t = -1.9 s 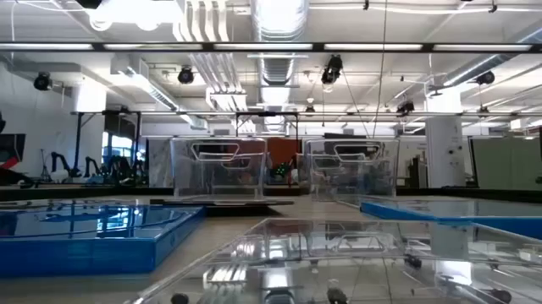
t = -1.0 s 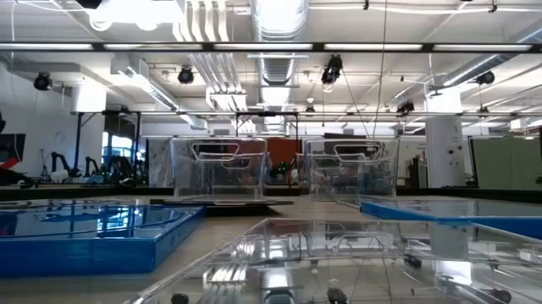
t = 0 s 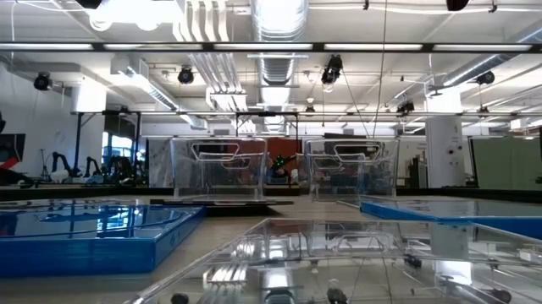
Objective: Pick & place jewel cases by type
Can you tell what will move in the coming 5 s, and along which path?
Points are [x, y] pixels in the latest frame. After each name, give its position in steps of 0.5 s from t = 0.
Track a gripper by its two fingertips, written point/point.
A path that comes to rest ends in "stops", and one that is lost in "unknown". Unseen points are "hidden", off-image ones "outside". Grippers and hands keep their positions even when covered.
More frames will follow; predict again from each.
slim black-backed jewel case: [218, 203] [218, 203] [218, 203] [218, 203] [218, 203] [218, 203] [212, 204] [205, 206] [199, 208] stops
blue plastic disc case: [462, 215] [462, 215] [462, 215] [462, 215] [462, 215] [462, 215] [451, 214] [438, 214] [427, 214] [421, 214] [415, 214]
robot's left gripper: outside outside outside outside [208, 68]/[216, 56] [167, 134]/[177, 126] [125, 170]/[135, 162] [130, 217]/[141, 211] [128, 226]/[136, 221] [130, 209]/[139, 204] [140, 206]/[150, 201]
robot's right gripper: outside outside [348, 73]/[349, 75] [343, 114]/[357, 128] [286, 128]/[312, 161] [260, 169]/[287, 199] [267, 184]/[296, 211] [243, 187]/[273, 215] [211, 143]/[233, 172] [240, 187]/[269, 207] [236, 195]/[265, 215]

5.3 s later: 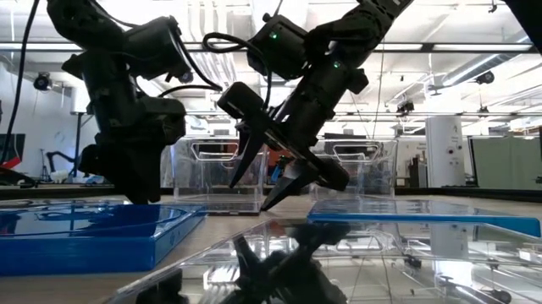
slim black-backed jewel case: [199, 208] [185, 190] [171, 172] [193, 208] [189, 208] [182, 204] [166, 188] [138, 187] [148, 199] [155, 207] [161, 207]
robot's left gripper: [142, 217]/[152, 213] [137, 218]/[143, 216] [122, 214]/[127, 210] [106, 206]/[111, 203] [113, 212]/[118, 209] [114, 212]/[119, 209] [110, 215]/[114, 213] [110, 182]/[113, 177] [106, 185]/[109, 186] [98, 205]/[102, 208] [94, 209]/[99, 209]
robot's right gripper: [230, 199]/[260, 219] [223, 133]/[245, 157] [202, 103]/[220, 129] [207, 114]/[228, 138] [228, 189]/[256, 208] [208, 182]/[233, 205] [193, 131]/[213, 158] [174, 91]/[190, 121] [196, 137]/[217, 162] [211, 169]/[236, 191] [204, 187]/[231, 211]

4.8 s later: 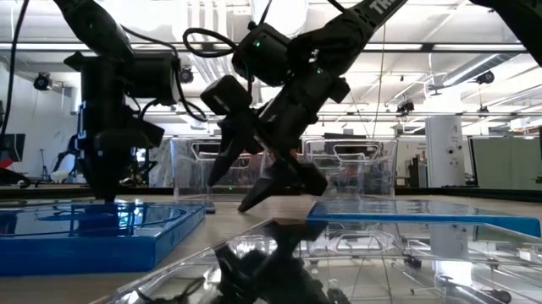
slim black-backed jewel case: [156, 207] [168, 208] [127, 165] [126, 179] [124, 193] [123, 204] [123, 204] [123, 204] [146, 204] stops
slim clear jewel case: [21, 204] [21, 204] [13, 204] stops
robot's left gripper: [95, 207]/[100, 209] [106, 209]/[111, 209] [125, 195]/[129, 194] [116, 185]/[120, 184] [111, 202]/[114, 202] [146, 185]/[150, 182] [148, 186]/[148, 180] [145, 202]/[145, 201] [167, 180]/[170, 181] [112, 185]/[119, 187] [88, 201]/[100, 202]
robot's right gripper: [210, 190]/[238, 212] [202, 186]/[228, 210] [173, 124]/[192, 154] [196, 146]/[218, 173] [190, 135]/[213, 167] [189, 139]/[211, 170] [191, 142]/[212, 171] [196, 147]/[217, 175] [199, 153]/[223, 180] [200, 165]/[224, 190] [200, 165]/[224, 190]

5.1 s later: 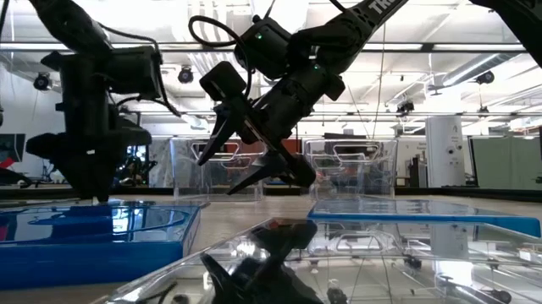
slim black-backed jewel case: [149, 204] [158, 205] [166, 206] [166, 206] [154, 195] [150, 179] [142, 207] [142, 207] [142, 207] [144, 206] [143, 187]
robot's left gripper: [90, 204]/[103, 204] [116, 199]/[130, 194] [122, 209]/[136, 203] [132, 209]/[145, 203] [126, 211]/[136, 206] [122, 202]/[132, 197] [111, 176]/[119, 171] [132, 198]/[141, 195] [134, 207]/[144, 203] [137, 204]/[146, 197] [161, 170]/[170, 160]
robot's right gripper: [200, 165]/[224, 190] [203, 168]/[228, 193] [207, 173]/[232, 196] [206, 204]/[233, 226] [183, 135]/[203, 164] [181, 110]/[198, 140] [187, 120]/[206, 148] [184, 142]/[207, 174] [178, 175]/[204, 204] [179, 190]/[205, 217] [180, 192]/[205, 219]

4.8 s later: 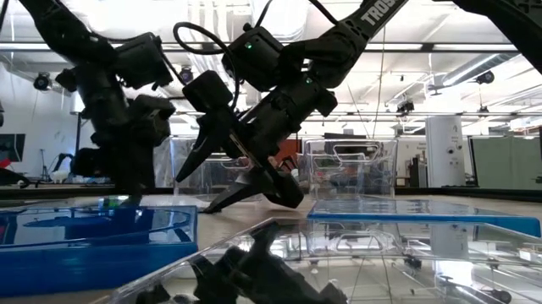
slim black-backed jewel case: [146, 203] [140, 163] [135, 173] [134, 171] [149, 128] [196, 110] [220, 125] [222, 127] [220, 142] [226, 157] [221, 185]
robot's left gripper: [142, 193]/[152, 185] [175, 137]/[183, 122] [156, 155]/[165, 142] [150, 154]/[151, 153] [154, 113]/[154, 113] [202, 85]/[202, 85] [222, 128]/[222, 128] [215, 116]/[215, 116] [215, 126]/[215, 126] [220, 142]/[220, 142] [197, 141]/[205, 138]
robot's right gripper: [180, 192]/[205, 218] [178, 192]/[203, 217] [179, 192]/[204, 217] [178, 188]/[202, 214] [201, 152]/[223, 175] [240, 69]/[257, 91] [262, 74]/[278, 93] [272, 89]/[289, 105] [279, 96]/[295, 111] stops

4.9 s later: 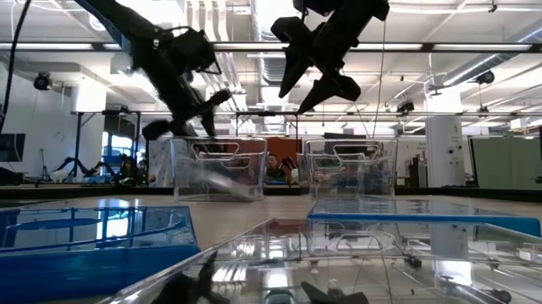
slim black-backed jewel case: [222, 182] [218, 194] stops
slim clear jewel case: [8, 204] [8, 204] [8, 204] [8, 204] [8, 204] [8, 204] [18, 204] [45, 202] [98, 201] [98, 201] [118, 203]
robot's left gripper: [206, 149]/[214, 145] [166, 124]/[170, 122] [148, 130]/[152, 128] [136, 130]/[137, 128] [63, 167]/[62, 164] [56, 170]/[63, 164] [55, 197]/[64, 192] [100, 199]/[108, 197] [125, 157]/[133, 158] [71, 191]/[79, 193] [81, 200]/[91, 197]
robot's right gripper: [281, 99]/[298, 112] [282, 100]/[298, 113] [284, 101]/[300, 114] [284, 100]/[299, 113] [285, 102]/[300, 115] [290, 113]/[307, 126] [288, 112]/[304, 125] [288, 112]/[304, 125] [288, 112]/[304, 125] [288, 105]/[306, 122] [250, 124]/[275, 147]

